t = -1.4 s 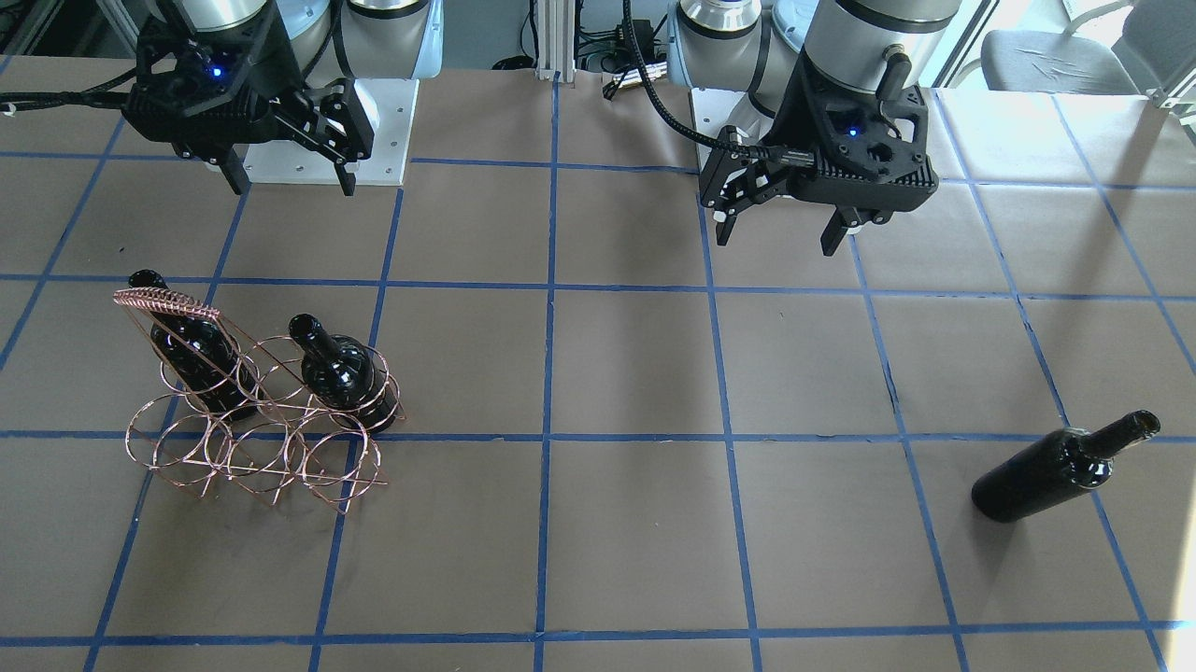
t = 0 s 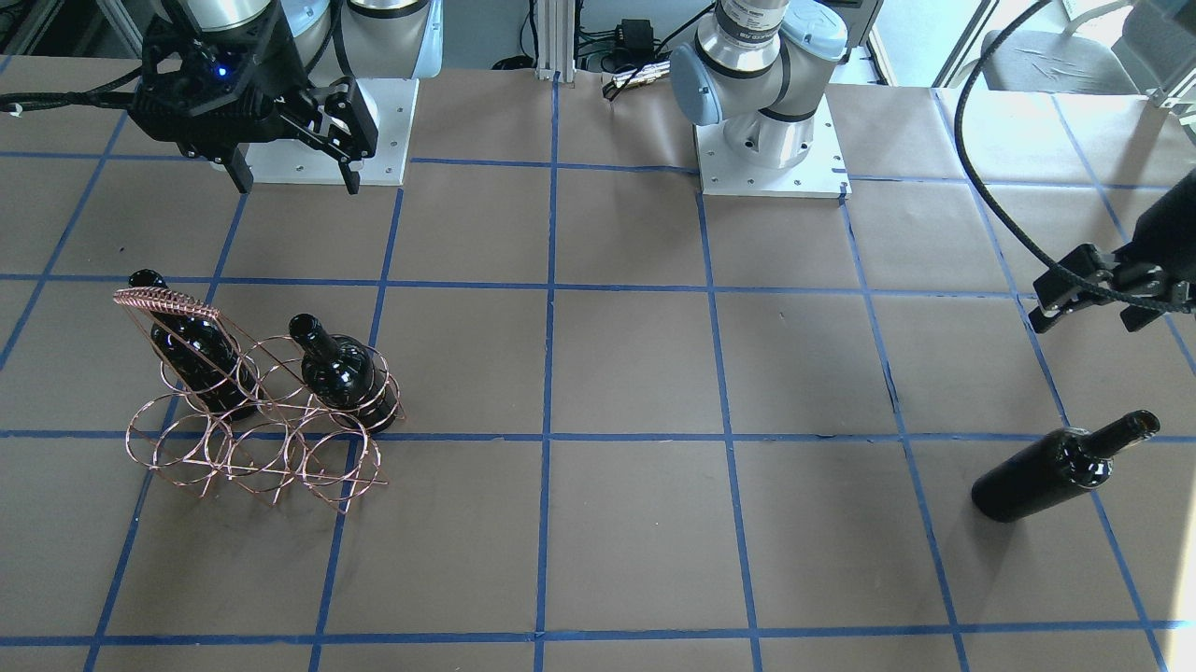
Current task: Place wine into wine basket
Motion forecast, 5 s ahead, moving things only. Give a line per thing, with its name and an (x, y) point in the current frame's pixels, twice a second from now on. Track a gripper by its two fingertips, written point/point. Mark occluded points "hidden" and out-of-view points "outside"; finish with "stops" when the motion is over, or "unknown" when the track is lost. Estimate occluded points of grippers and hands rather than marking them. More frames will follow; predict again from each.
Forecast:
dark wine bottle: (1052, 470) (1052, 470) (1052, 470) (1050, 469) (1041, 461) (927, 407) (789, 342) (685, 292) (641, 273) (635, 279) (633, 285)
robot's left gripper: (1120, 322)/(1034, 324) (1155, 408)/(1071, 403) (1164, 432)/(1084, 424) (1140, 433)/(1102, 429) (1130, 423)/(1100, 420) (1016, 358)/(987, 356) (839, 282)/(812, 284) (695, 222)/(669, 225) (662, 208)/(637, 209) (655, 215)/(629, 215) (660, 225)/(634, 224)

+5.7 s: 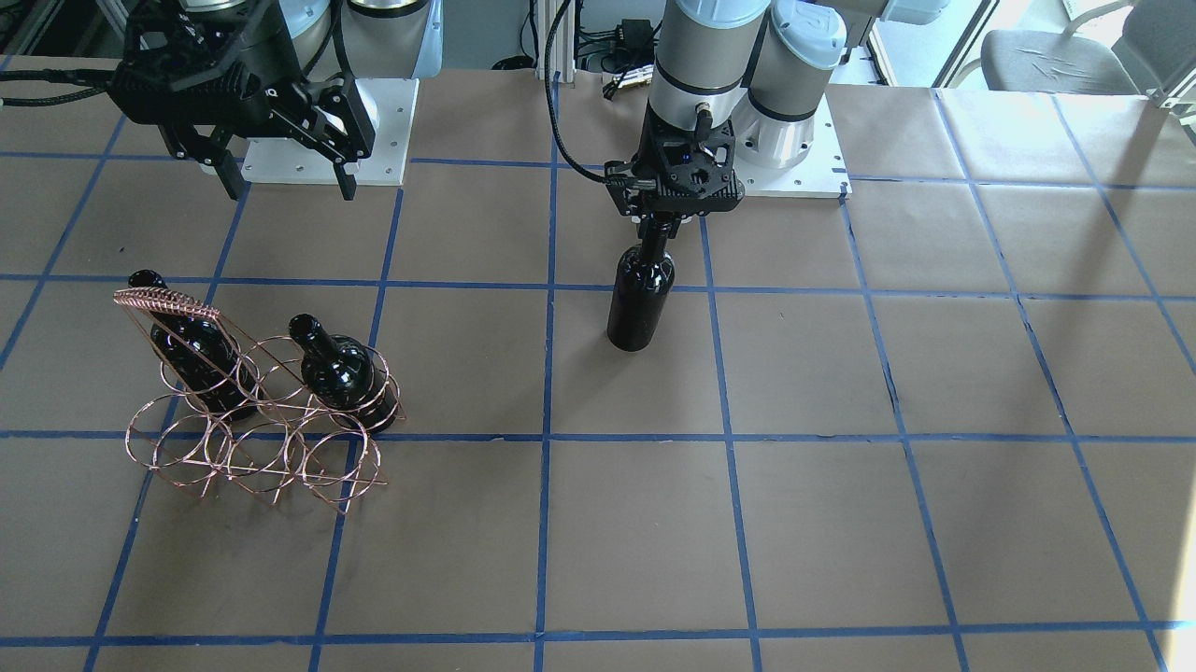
robot's left gripper: (668, 233)/(642, 233) (668, 236)/(640, 236) (707, 229)/(635, 230) (819, 215)/(735, 220) (914, 213)/(821, 210) (947, 248)/(848, 245) (953, 266)/(853, 263) (944, 277)/(843, 274) (938, 278)/(837, 273) (938, 275)/(837, 270) (942, 266)/(840, 262)
robot's right gripper: (346, 196)/(244, 196) (349, 196)/(247, 195) (353, 197)/(252, 194) (412, 190)/(317, 181) (522, 197)/(432, 187) (624, 230)/(540, 224) (664, 247)/(585, 236) (684, 246)/(609, 235) (682, 249)/(615, 240) (662, 250)/(631, 246) (651, 242)/(624, 239)

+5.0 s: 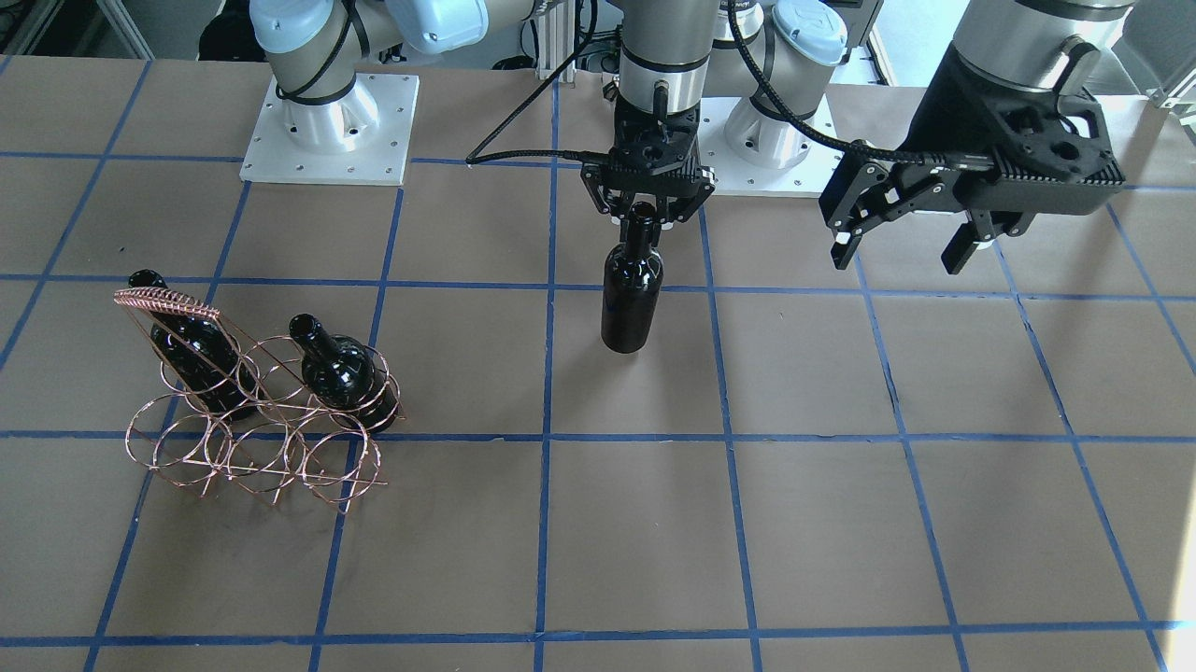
dark wine bottle: (632, 289) (515, 270) (398, 252) (281, 233) (252, 257) (230, 285) (235, 304) (241, 323) (248, 334) (255, 344) (261, 351)
robot's right gripper: (648, 241)/(621, 238) (536, 196)/(506, 192) (387, 160)/(353, 155) (277, 170)/(241, 164) (221, 192)/(185, 188) (210, 227)/(173, 223) (204, 254)/(168, 250) (211, 268)/(176, 264) (219, 281)/(184, 278) (231, 301)/(197, 298) (249, 312)/(217, 310)

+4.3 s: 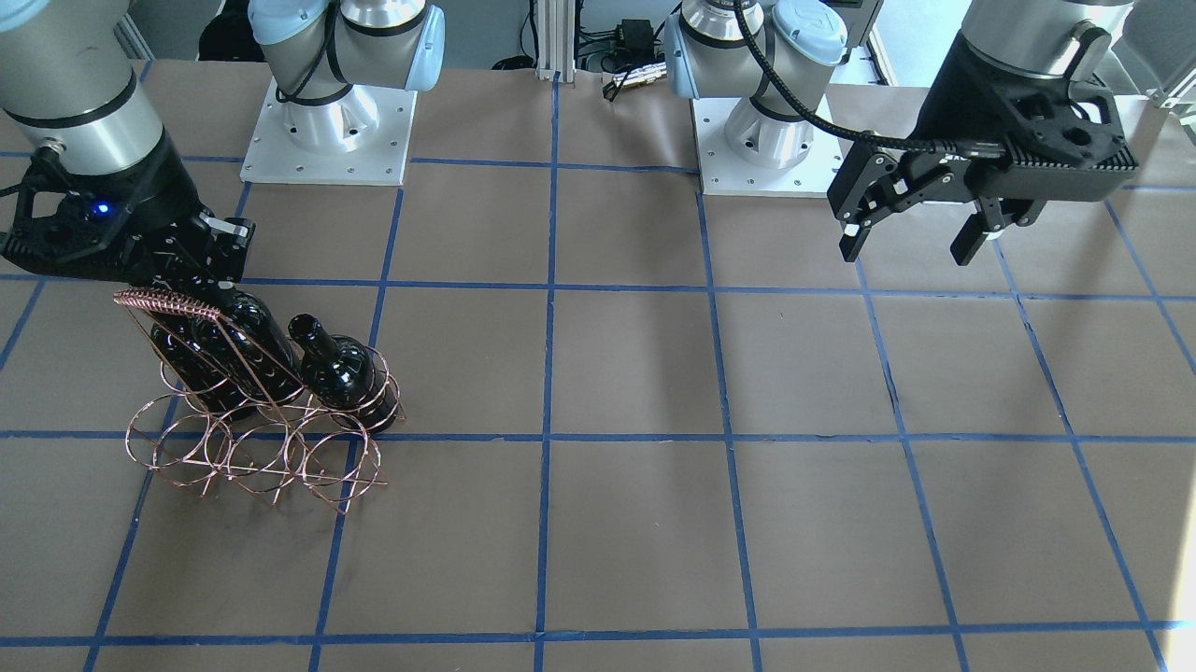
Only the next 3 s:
robot's right gripper: (224, 296)/(191, 293) (242, 308)/(210, 305) (258, 319)/(227, 317) (243, 332)/(205, 329) (242, 264)/(138, 255) (335, 193)/(229, 188) (333, 208)/(226, 203)

